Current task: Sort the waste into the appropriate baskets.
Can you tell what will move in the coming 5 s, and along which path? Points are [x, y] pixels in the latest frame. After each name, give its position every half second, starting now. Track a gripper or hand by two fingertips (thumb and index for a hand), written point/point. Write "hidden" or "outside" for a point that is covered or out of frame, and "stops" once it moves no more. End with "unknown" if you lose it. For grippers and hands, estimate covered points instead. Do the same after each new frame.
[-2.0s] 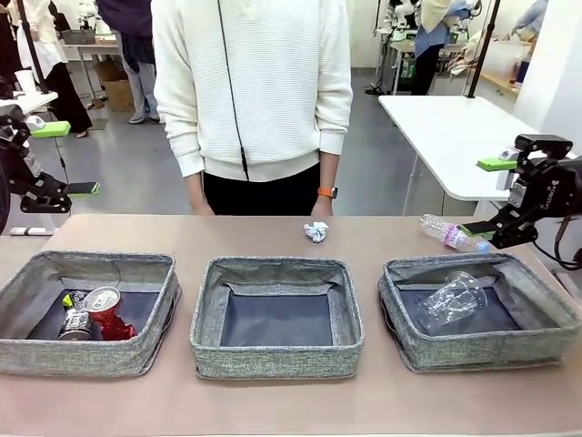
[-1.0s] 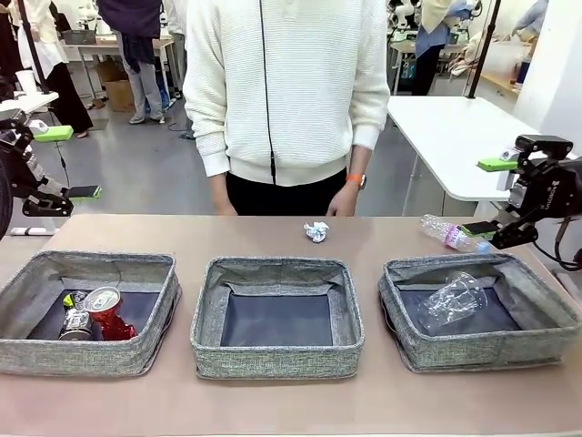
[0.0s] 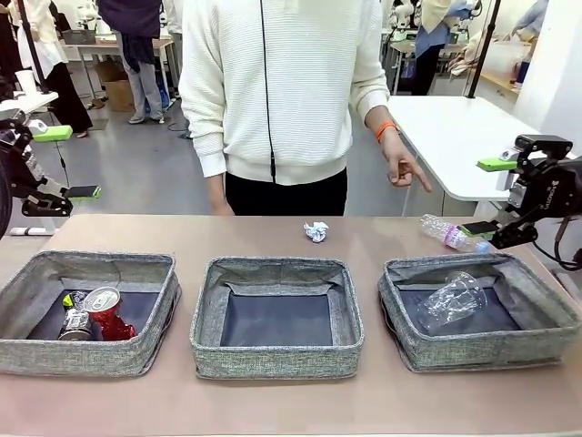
clear plastic bottle with blue cap: [452, 235] [452, 235] [452, 235] [452, 235] [452, 235] [452, 235] [452, 237] [451, 238] [452, 237] [457, 234] [465, 224]
robot's right gripper: [466, 228]/[480, 167] [466, 228]/[480, 167] [462, 250]/[440, 220] [472, 243]/[445, 218] [491, 219]/[466, 207] [485, 217]/[463, 213] [454, 232]/[432, 231] [447, 236]/[426, 238] [448, 239]/[429, 242] [449, 236]/[439, 237] [454, 234]/[447, 234]

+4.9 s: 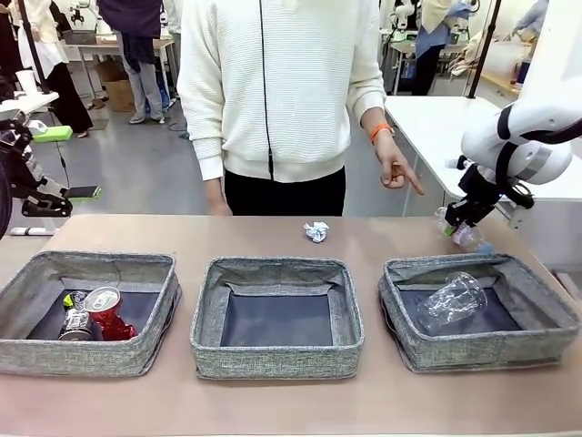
clear plastic bottle with blue cap: [462, 231] [477, 197] [488, 209] [449, 191] [356, 174] [297, 136] [272, 83] [270, 71] stops
hand on the left: [232, 222]/[226, 237] [228, 224]/[222, 239] [217, 226]/[211, 240] [210, 225]/[203, 240] [212, 226]/[205, 241] [222, 228]/[216, 242] [237, 229]/[231, 244] stops
hand on the right: [387, 182]/[422, 194] [381, 181]/[414, 189] [330, 227]/[338, 239] [318, 226]/[325, 240] [320, 227]/[328, 240] [329, 227]/[335, 241] [340, 227]/[344, 242] [343, 228]/[346, 243] [341, 228]/[344, 242] [339, 226]/[343, 241] [373, 204]/[392, 222]
robot's right gripper: [454, 234]/[446, 235] [467, 197]/[458, 195] [485, 205]/[473, 199] [476, 194]/[464, 188] [360, 173]/[346, 168] [292, 154]/[276, 151] [273, 97]/[255, 92] [278, 84]/[261, 79] stops

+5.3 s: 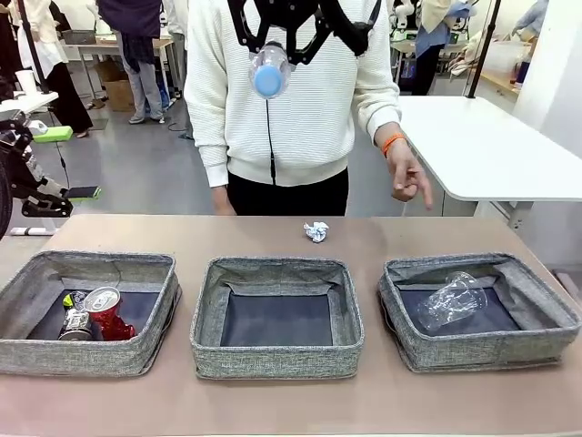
clear plastic bottle with blue cap: [270, 71] [310, 86] [349, 102] [448, 148] [537, 250] [516, 275] [494, 291] [459, 298] [423, 307] [433, 310] [434, 310]
clear plastic cup: [453, 301] [453, 301] [453, 301] [453, 301] [453, 301] [453, 301] [453, 301] [460, 303] [479, 305] [495, 312] [497, 313]
hand on the left: [236, 229]/[230, 243] [235, 229]/[229, 243] [234, 229]/[227, 243] [235, 227]/[228, 242] [236, 229]/[229, 243] [235, 228]/[228, 242] [235, 228]/[229, 242] [235, 228]/[228, 242] [233, 228]/[227, 242] [227, 229]/[221, 243] [214, 229]/[207, 244]
hand on the right: [398, 188]/[429, 208] [400, 194]/[434, 216] [402, 199]/[438, 223] [405, 202]/[443, 227] [406, 203]/[445, 229] [406, 202]/[443, 227] [404, 203]/[442, 227] [402, 202]/[440, 226] [389, 198]/[420, 219] [330, 183]/[327, 189] [323, 225]/[330, 239]
robot's right gripper: [277, 85]/[260, 80] [277, 85]/[260, 80] [282, 89]/[264, 84] [441, 160]/[425, 155] [521, 247]/[504, 240] [507, 289]/[493, 280] [514, 279]/[491, 264] [519, 277]/[477, 248] [510, 272]/[468, 239] [444, 210]/[421, 163] [415, 155]/[428, 90]

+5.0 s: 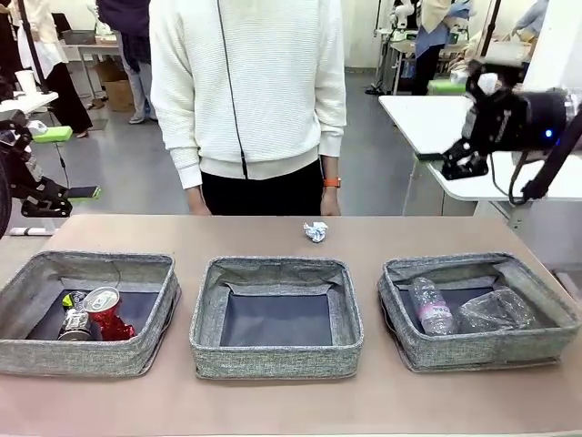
hand on the left: [214, 229]/[207, 244] [210, 229]/[204, 244] [216, 230]/[210, 245] [232, 228]/[225, 243] stops
hand on the right: [323, 225]/[330, 239] [318, 228]/[326, 241] [321, 227]/[328, 241] [327, 221]/[331, 235] [316, 198]/[319, 213] [305, 174]/[320, 206] stops
robot's right gripper: [415, 155]/[428, 90] [467, 243]/[458, 196] [455, 233]/[451, 182] [456, 233]/[452, 182] [456, 233]/[452, 182] [456, 233]/[452, 182] [456, 233]/[452, 182] [431, 230]/[415, 190] [381, 217]/[346, 210] [385, 211]/[350, 207] [361, 224]/[331, 223]

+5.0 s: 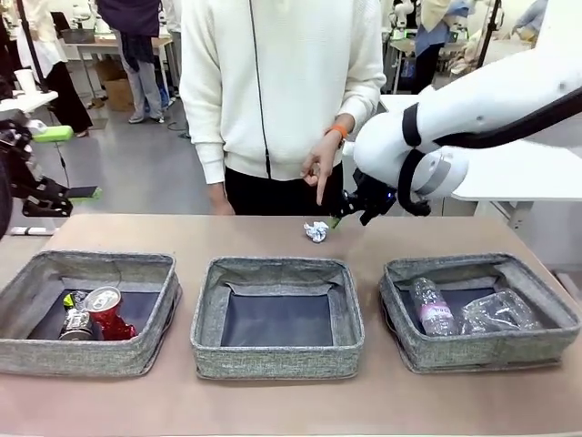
crumpled white paper ball: [316, 231] [316, 231] [316, 231] [316, 231] [316, 232] [316, 232] [350, 223] [378, 228] [372, 215] [301, 164] [247, 95]
hand on the left: [235, 225]/[228, 239] [235, 225]/[228, 239] [235, 225]/[228, 239] [235, 225]/[228, 239] [235, 225]/[228, 239] [235, 225]/[228, 239] [229, 227]/[223, 242] [219, 229]/[212, 243] [210, 230]/[203, 244] [210, 231]/[204, 245] [223, 233]/[216, 248]
hand on the right: [302, 175]/[319, 205] [301, 175]/[317, 204] [301, 176]/[316, 204] [301, 176]/[317, 205] [301, 176]/[317, 205] [301, 176]/[317, 206] [309, 195]/[320, 218] [321, 226]/[328, 240] [314, 225]/[320, 239] [316, 225]/[323, 240] [324, 228]/[328, 242]
robot's right gripper: [361, 224]/[331, 223] [335, 230]/[309, 228] [327, 231]/[303, 228] [321, 232]/[306, 230] [317, 231]/[310, 230] [316, 231]/[313, 230] [353, 209]/[350, 207] [376, 227]/[372, 226] [379, 223]/[374, 223] [302, 164]/[296, 164] [254, 99]/[246, 100]

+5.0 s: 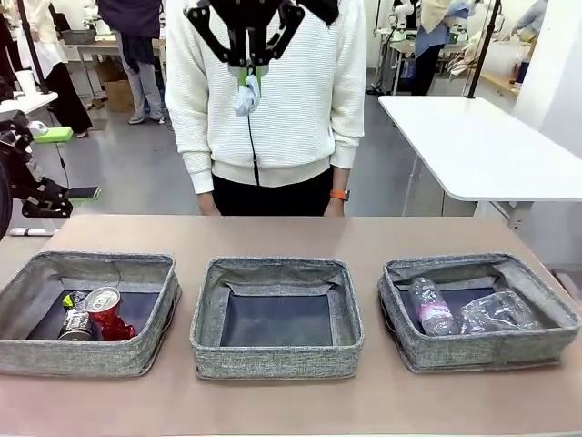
crumpled white paper ball: [247, 95] [257, 75] [268, 57] [264, 64] [264, 64] [264, 64] [266, 78] [277, 150] [287, 222] [298, 277] [304, 296]
hand on the left: [223, 233]/[216, 248] [227, 232]/[221, 246] [230, 230]/[224, 245] stops
hand on the right: [324, 228]/[328, 242] [329, 229]/[333, 244] [331, 229]/[335, 243] [330, 228]/[334, 242] [312, 215]/[318, 230] [290, 212]/[299, 233] [272, 209]/[283, 235] stops
robot's right gripper: [254, 99]/[246, 100] [264, 74]/[257, 74] [275, 57]/[268, 57] [271, 62]/[263, 63] [271, 62]/[263, 63] [271, 62]/[263, 63] [271, 62]/[263, 63] [271, 64]/[263, 64] [273, 171]/[267, 171] [307, 301]/[301, 301] [306, 289]/[300, 290]

